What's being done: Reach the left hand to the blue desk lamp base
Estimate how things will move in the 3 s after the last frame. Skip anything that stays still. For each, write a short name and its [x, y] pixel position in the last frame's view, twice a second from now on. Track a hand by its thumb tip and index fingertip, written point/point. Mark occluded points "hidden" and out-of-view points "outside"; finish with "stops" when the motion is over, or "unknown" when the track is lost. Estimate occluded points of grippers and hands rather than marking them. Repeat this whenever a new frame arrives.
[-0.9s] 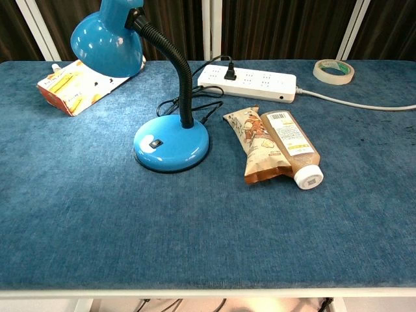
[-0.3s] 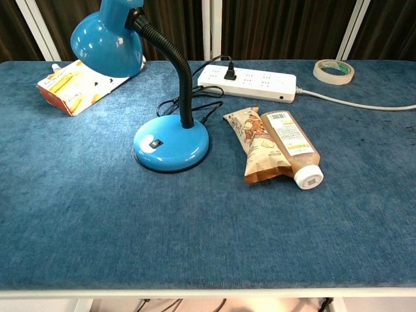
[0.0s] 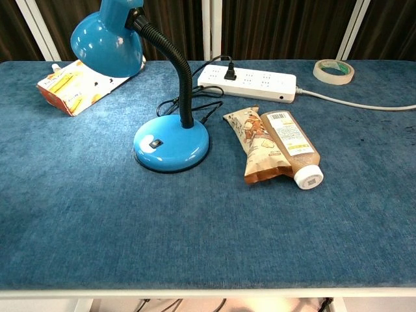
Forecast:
five-fingered robot hand: outside [62, 168]/[101, 125] [89, 172]/[126, 133] [110, 173]/[146, 137] [117, 173]/[152, 139] [120, 175]/[156, 141] [122, 173]/[158, 140]

